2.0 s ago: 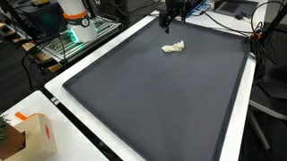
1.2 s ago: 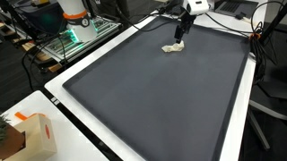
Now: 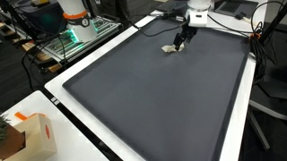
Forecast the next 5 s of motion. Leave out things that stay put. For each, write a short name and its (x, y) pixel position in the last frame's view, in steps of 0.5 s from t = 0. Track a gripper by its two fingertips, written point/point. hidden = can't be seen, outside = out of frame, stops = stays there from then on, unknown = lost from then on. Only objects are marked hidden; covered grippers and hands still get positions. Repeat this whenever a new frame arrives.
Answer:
gripper: (177, 50)/(187, 43) (174, 49)/(183, 43) (176, 50)/(182, 46) (178, 50)/(183, 47) (180, 49)/(182, 48) (180, 49)/(181, 48) (177, 51)/(184, 47) (179, 49)/(188, 43) (183, 40)/(191, 33) (181, 34)/(190, 22) (171, 38)/(182, 23)

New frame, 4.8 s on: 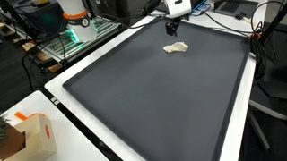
gripper: (175, 35)/(186, 21) (164, 42)/(176, 27) (156, 46)/(169, 33) (154, 49)/(168, 39) (157, 51)/(173, 44) (161, 52)/(178, 48) (166, 54)/(183, 52) (170, 55)/(186, 54) (176, 53)/(190, 52) (184, 51)/(194, 50) (191, 47)/(195, 46)

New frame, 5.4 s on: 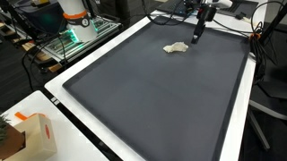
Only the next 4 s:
gripper: (194, 44)/(195, 44) (192, 41)/(192, 41) (190, 37)/(189, 37) (187, 33)/(186, 34) (184, 31)/(184, 31) (183, 31)/(183, 29) (186, 30)/(187, 25) (186, 28)/(190, 20) (185, 28)/(191, 19)

